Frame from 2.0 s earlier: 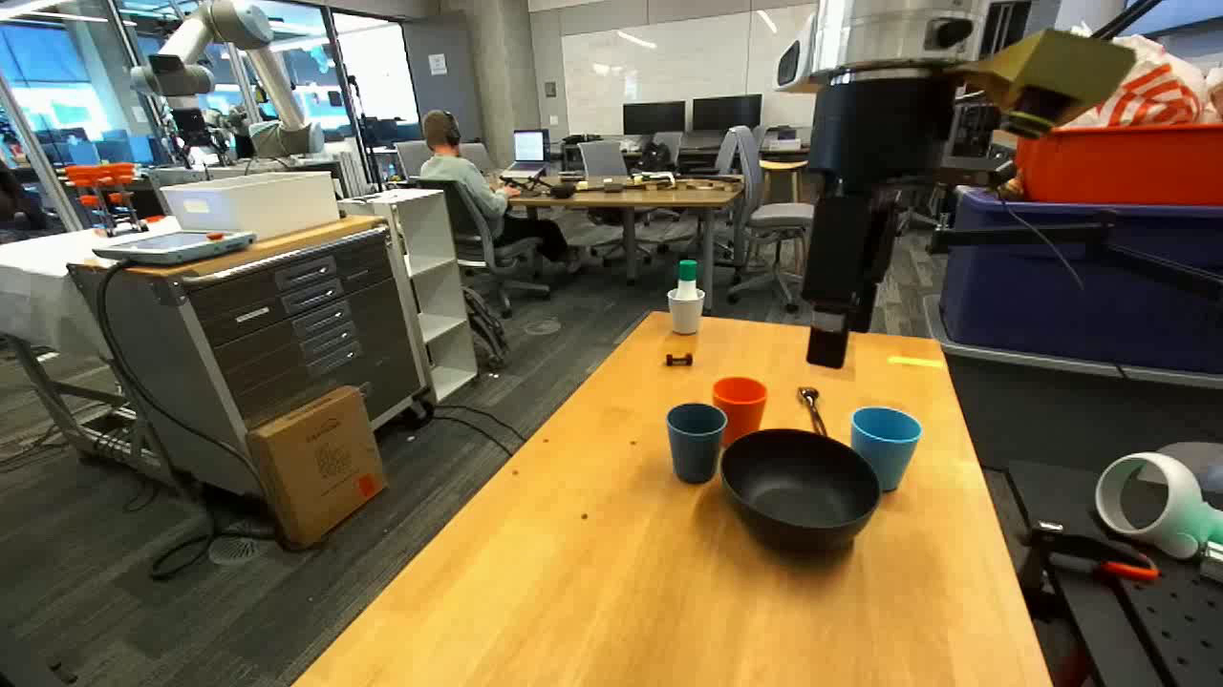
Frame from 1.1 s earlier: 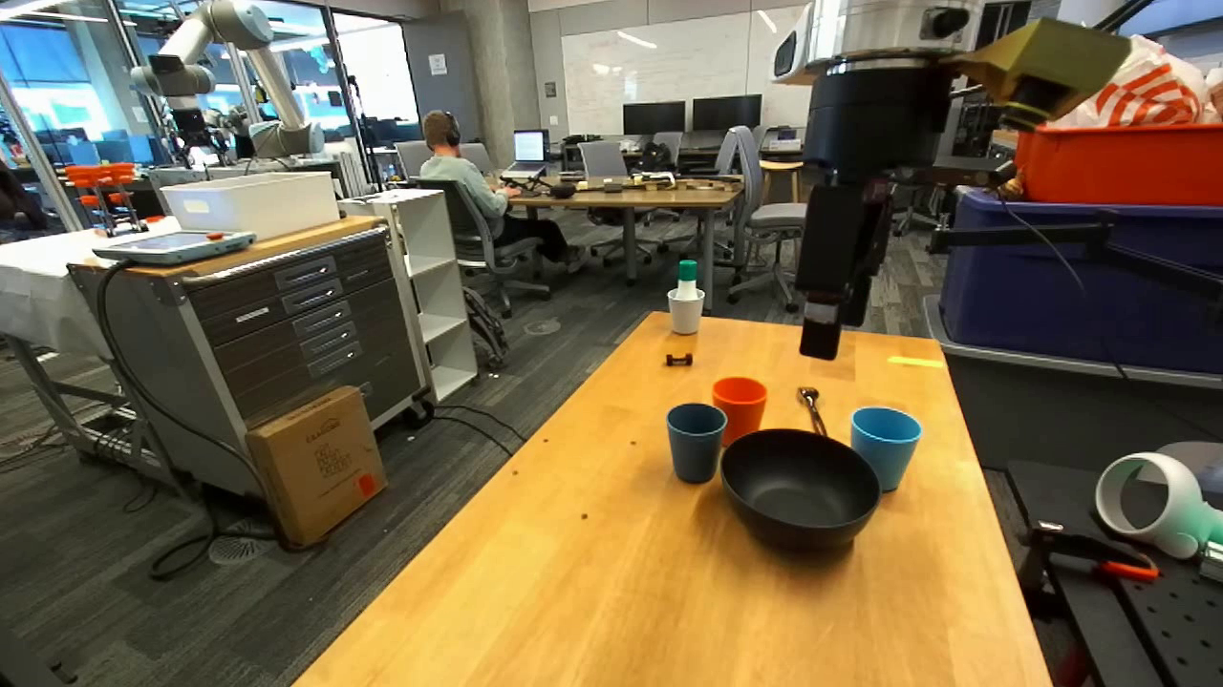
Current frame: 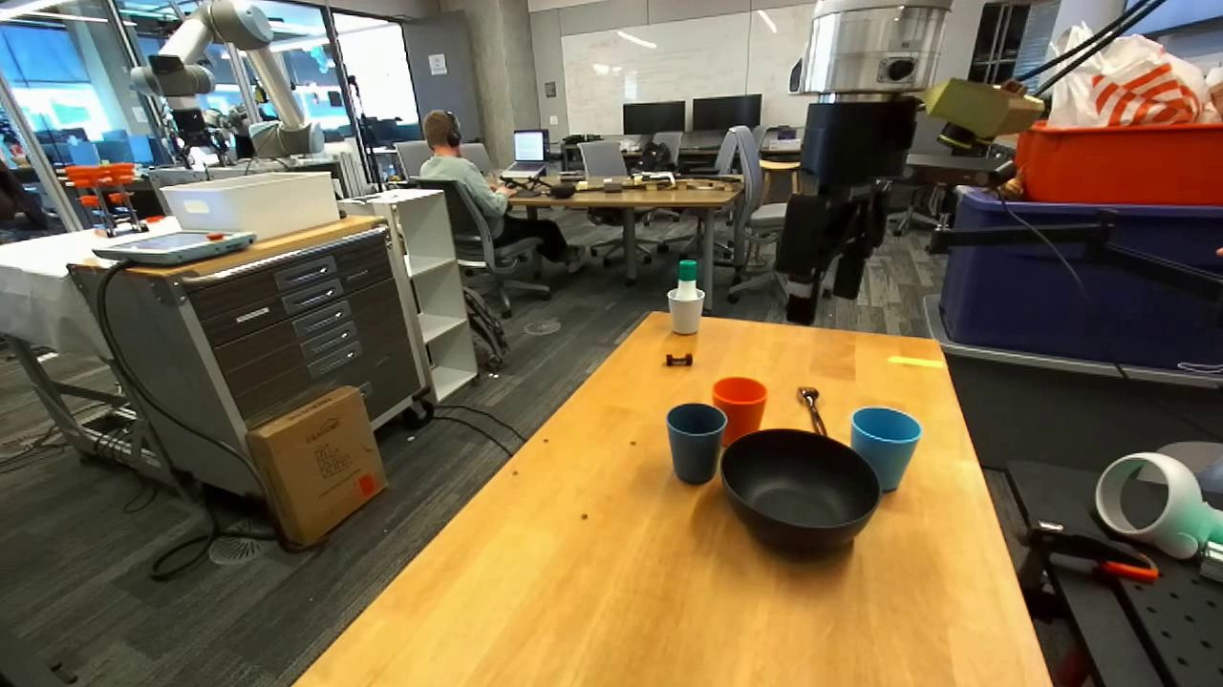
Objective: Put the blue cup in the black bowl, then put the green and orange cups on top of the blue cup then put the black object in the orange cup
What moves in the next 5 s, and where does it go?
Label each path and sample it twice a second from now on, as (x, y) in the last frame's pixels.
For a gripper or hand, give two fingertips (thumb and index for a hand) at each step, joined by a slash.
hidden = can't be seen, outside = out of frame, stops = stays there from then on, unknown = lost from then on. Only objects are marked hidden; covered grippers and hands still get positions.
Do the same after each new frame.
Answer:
gripper: (843, 297)/(801, 321) (852, 306)/(800, 322) (863, 334)/(805, 351) (881, 346)/(820, 368) (893, 367)/(832, 390) (896, 388)/(836, 410) (903, 405)/(844, 429) (902, 427)/(860, 444) (884, 439)/(878, 442) stops

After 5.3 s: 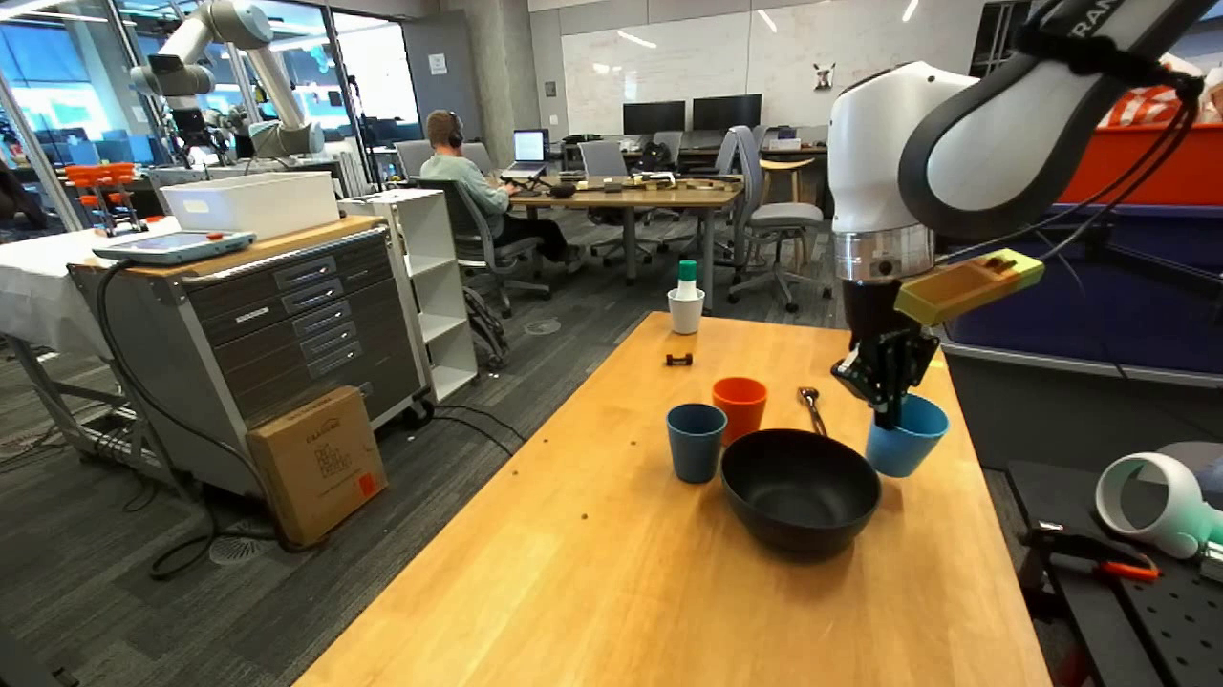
light blue cup: (906, 435) (856, 414) (812, 423) (791, 465) (786, 478) stops
operator's hand: outside outside (1113, 306)/(1092, 327) (1109, 324)/(1088, 344) (1116, 322)/(1083, 341) (1119, 297)/(1077, 310) (1117, 290)/(1074, 294) (1111, 304)/(1067, 305) (1106, 318)/(1061, 317) (1106, 322)/(1067, 322) (1107, 322)/(1073, 322)
gripper: (890, 425)/(887, 427) (866, 385)/(863, 386) (792, 400)/(789, 401) (770, 453)/(767, 454) (770, 467)/(767, 469) (778, 449)/(740, 467) (741, 396)/(680, 415) (700, 381)/(640, 393) (697, 397)/(638, 410) (698, 411)/(643, 426) (685, 429)/(661, 437)

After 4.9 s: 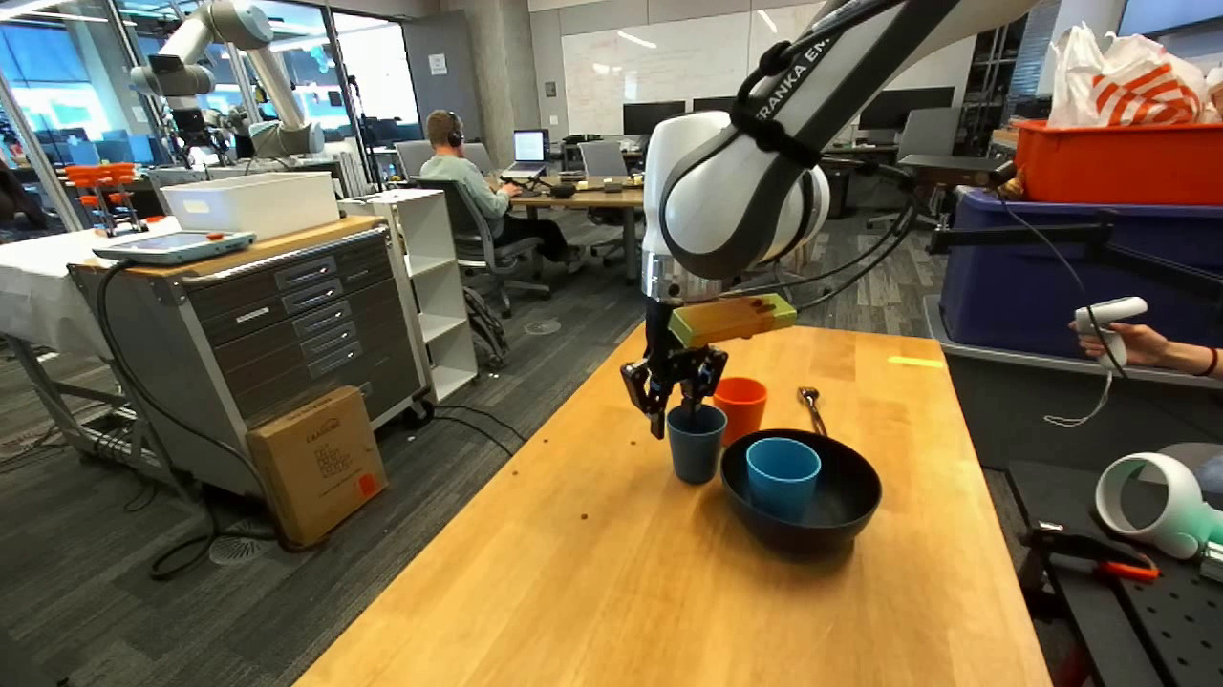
dark green cup: (696, 441) (696, 439) (699, 413) (705, 375) (710, 337) (751, 355) (797, 396) (808, 415) (796, 422) stops
operator's hand: (1106, 324)/(1072, 324) (1112, 307)/(1076, 310) (1138, 280)/(1104, 287) (1173, 247)/(1143, 259) (1209, 214)/(1181, 231) (1221, 240)/(1200, 258) outside outside outside (1219, 279)/(1192, 300) (1213, 296)/(1179, 302)
gripper: (687, 428)/(658, 436) (675, 430)/(672, 431) (672, 413)/(669, 414) (655, 362)/(652, 363) (687, 314)/(684, 315) (733, 334)/(730, 336) (779, 379)/(777, 380) (795, 402)/(793, 404) (785, 404)/(783, 406) (772, 406)/(770, 407) (776, 407)/(774, 409)

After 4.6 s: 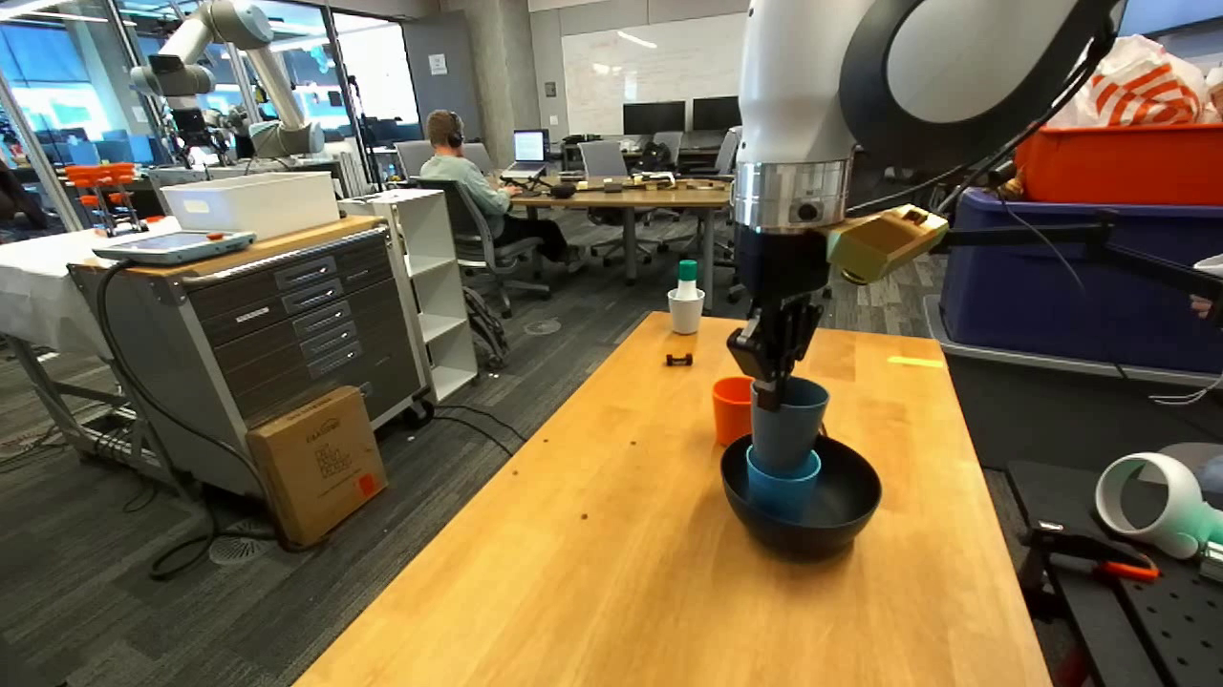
dark green cup: (785, 426) (794, 427) (801, 440) (791, 451) (786, 458) stops
operator's hand: (1219, 279)/(1192, 300) (1212, 300)/(1176, 303) (1211, 308)/(1176, 313) (1205, 310)/(1167, 316) (1197, 288)/(1157, 301) (1189, 267)/(1147, 285) (1174, 272)/(1128, 279) (1168, 290)/(1128, 298) (1164, 311)/(1130, 320) (1160, 331)/(1133, 342) (1166, 324)/(1138, 335)
gripper: (772, 405)/(769, 407) (778, 408)/(776, 410) (789, 424)/(787, 425) (777, 432)/(774, 434) (784, 433)/(759, 450) (775, 396)/(726, 423) (761, 337)/(708, 354) (788, 331)/(732, 342) (796, 359)/(739, 366) (805, 372)/(748, 379) (792, 389)/(762, 393)

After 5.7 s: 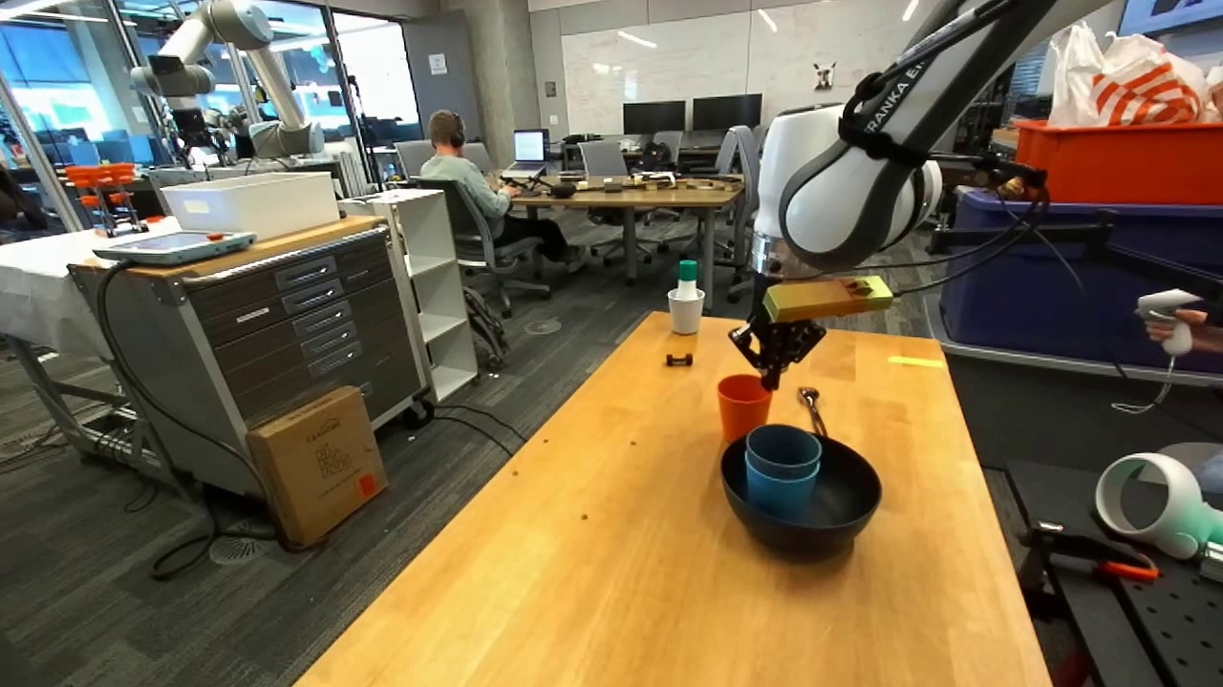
orange cup: (743, 408) (721, 385) (706, 366) (744, 379) (777, 395) (793, 413) (789, 430) (784, 447) stops
operator's hand: (1175, 311)/(1145, 321) outside outside outside outside outside outside (1215, 302)/(1179, 302) outside outside outside
gripper: (772, 387)/(769, 388) (752, 373)/(749, 374) (734, 337)/(730, 337) (771, 341)/(768, 342) (805, 355)/(802, 356) (825, 375)/(822, 376) (818, 388)/(815, 389) (819, 398)/(802, 409) (826, 386)/(785, 411) (821, 367)/(778, 392) (819, 371)/(770, 394)

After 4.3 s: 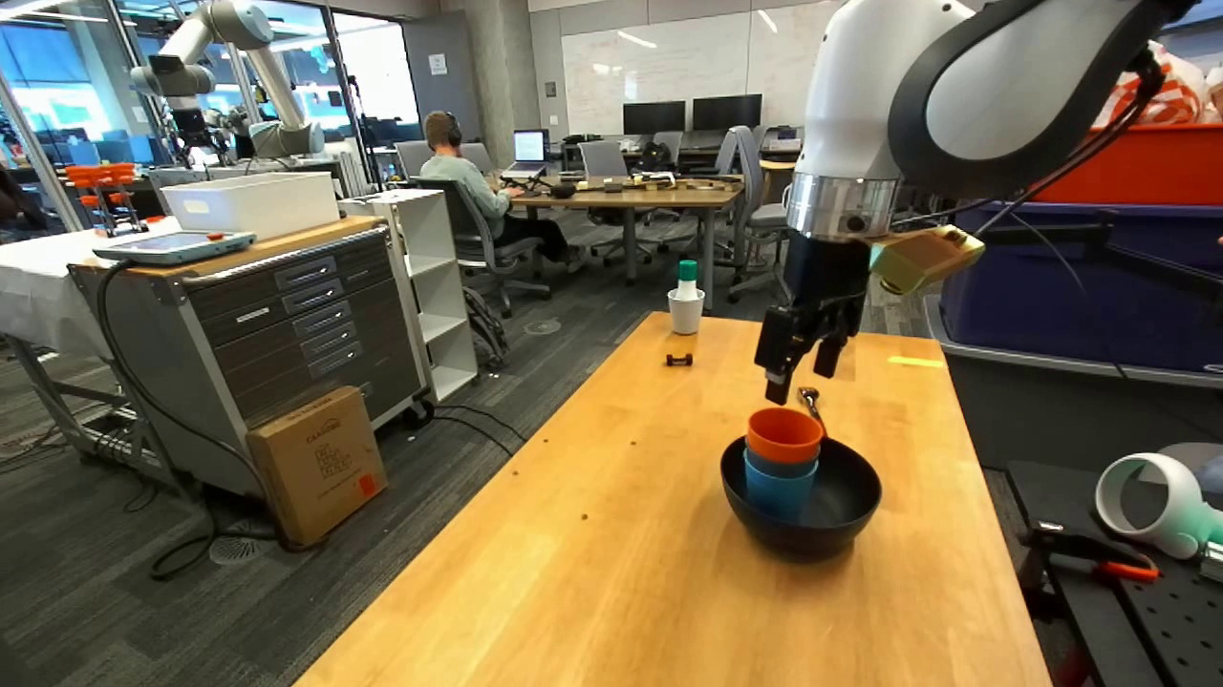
gripper: (821, 375)/(778, 401) (822, 369)/(779, 394) (801, 354)/(745, 371) (797, 321)/(737, 331) (815, 317)/(756, 323) (824, 336)/(766, 337) (841, 345)/(784, 346) (846, 371)/(789, 374) (837, 381)/(782, 384) (833, 385)/(779, 389) (831, 392)/(784, 397)

